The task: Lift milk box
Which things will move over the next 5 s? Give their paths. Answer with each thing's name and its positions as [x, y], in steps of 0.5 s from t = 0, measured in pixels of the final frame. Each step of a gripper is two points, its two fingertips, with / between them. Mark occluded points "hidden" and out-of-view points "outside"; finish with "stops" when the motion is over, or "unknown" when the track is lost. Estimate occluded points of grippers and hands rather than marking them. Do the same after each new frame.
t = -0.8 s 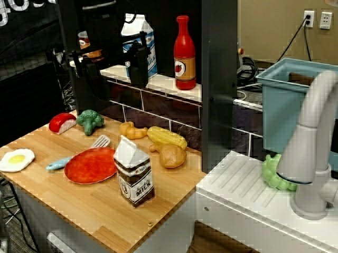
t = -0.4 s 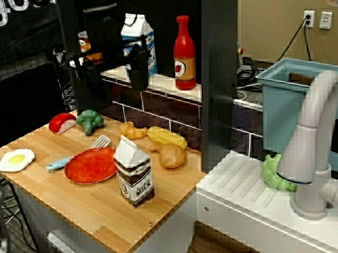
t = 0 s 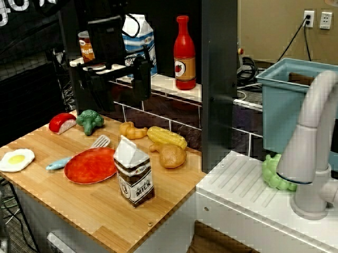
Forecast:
chocolate milk carton: [134, 172] [134, 172] [134, 172] [134, 172] [134, 172] [136, 172] [139, 171] [141, 170] [144, 168] [143, 120] [132, 95]
black robot gripper: [107, 113]/[143, 100] [110, 123]/[143, 108] [113, 132]/[144, 116] [116, 141]/[145, 125] [118, 150]/[147, 135] [120, 156]/[150, 142] [124, 161]/[152, 148] [127, 164]/[155, 152] [126, 161]/[158, 148] [121, 109]/[159, 98] [107, 81]/[150, 75]

